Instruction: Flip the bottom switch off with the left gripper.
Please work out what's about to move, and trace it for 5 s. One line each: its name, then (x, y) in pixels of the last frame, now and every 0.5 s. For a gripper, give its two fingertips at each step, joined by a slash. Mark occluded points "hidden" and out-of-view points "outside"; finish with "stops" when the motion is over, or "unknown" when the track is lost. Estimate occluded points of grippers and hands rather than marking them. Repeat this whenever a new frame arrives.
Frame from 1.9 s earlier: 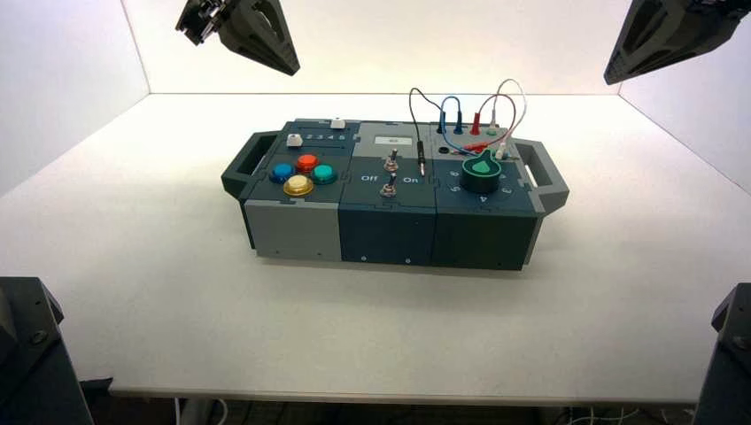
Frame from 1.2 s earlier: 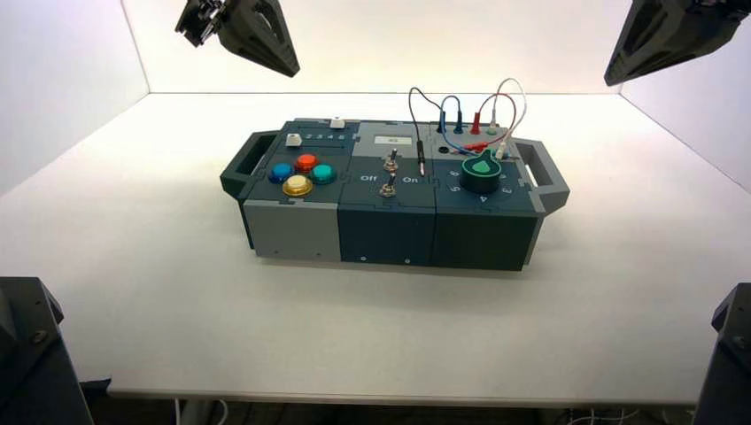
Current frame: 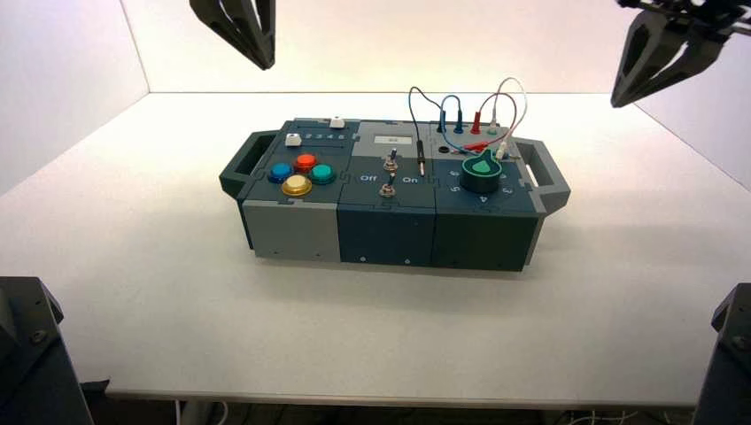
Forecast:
robot's left gripper: (258, 59)/(258, 59) (314, 74)/(314, 74) (398, 123)/(398, 123) (397, 147)/(397, 147) (399, 154)/(399, 154) (406, 154)/(406, 154) (407, 183)/(407, 183) (412, 172)/(413, 172) (399, 173)/(399, 173) stops
robot's right gripper: (625, 96)/(626, 96) (578, 101)/(629, 113) (581, 117)/(596, 120) (548, 141)/(553, 141) (533, 146)/(536, 146) (522, 156)/(523, 156) stops

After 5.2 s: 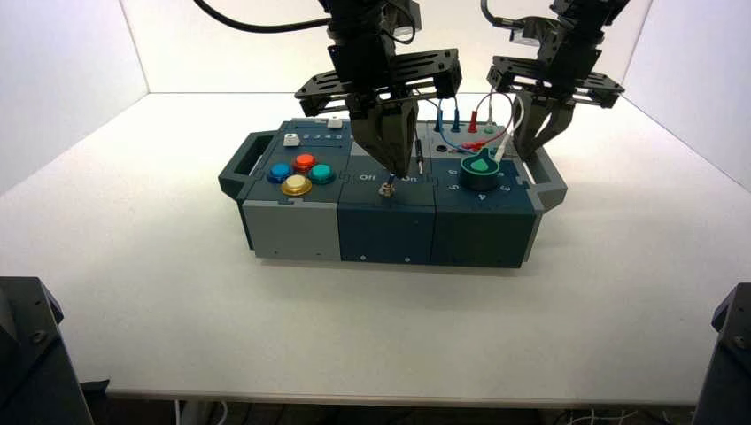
robot's left gripper: (403, 172)/(403, 172) (406, 177)/(406, 177) (404, 179)/(404, 179) (395, 182)/(396, 182) (384, 171)/(385, 171) (372, 154)/(372, 154) (361, 151)/(362, 151) (359, 149)/(360, 149) (353, 140)/(353, 140) (350, 129)/(350, 129) (351, 128)/(351, 128)
robot's right gripper: (519, 154)/(519, 154) (519, 154)/(519, 154) (519, 153)/(519, 153) (520, 153)/(520, 153) (520, 154)/(520, 154) (522, 155)/(522, 155) (530, 155)/(531, 155) (542, 133)/(543, 133) (567, 90)/(568, 91) (585, 48)/(586, 48) (579, 41)/(580, 42)

